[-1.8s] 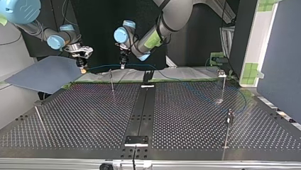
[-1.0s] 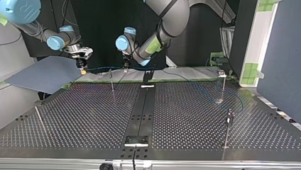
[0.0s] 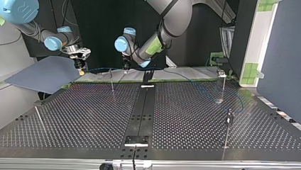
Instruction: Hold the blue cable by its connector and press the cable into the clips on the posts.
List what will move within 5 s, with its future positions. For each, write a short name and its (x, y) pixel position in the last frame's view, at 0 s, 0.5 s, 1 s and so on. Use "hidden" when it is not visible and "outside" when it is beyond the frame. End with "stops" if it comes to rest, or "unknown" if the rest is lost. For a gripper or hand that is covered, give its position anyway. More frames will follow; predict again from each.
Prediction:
blue cable: (182, 77) (182, 79) (180, 81) (178, 85) (177, 86) (177, 88) (177, 88) (177, 89) (177, 86) (178, 81) (179, 78)
robot's left gripper: (126, 73) (128, 76) (127, 78) (130, 82) (132, 84) (133, 88) (134, 89) (135, 89) (132, 84) (125, 79) (121, 71)
robot's right gripper: (84, 72) (83, 73) (83, 74) (80, 77) (76, 80) (75, 83) (78, 82) (76, 86) stops

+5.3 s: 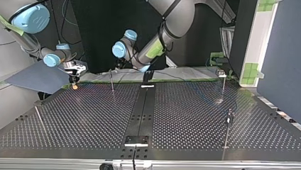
robot's left gripper: (118, 70) (111, 66) (111, 66) (112, 66) (114, 65) (114, 65) (114, 66) (115, 66) (115, 66) (113, 62) (112, 66)

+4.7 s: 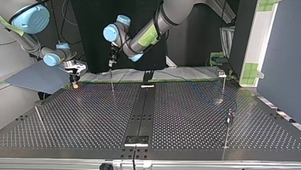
robot's left gripper: (113, 64) (113, 66) (115, 67) (120, 63) (126, 60) (132, 54) (141, 47) (145, 39) (152, 35) stops

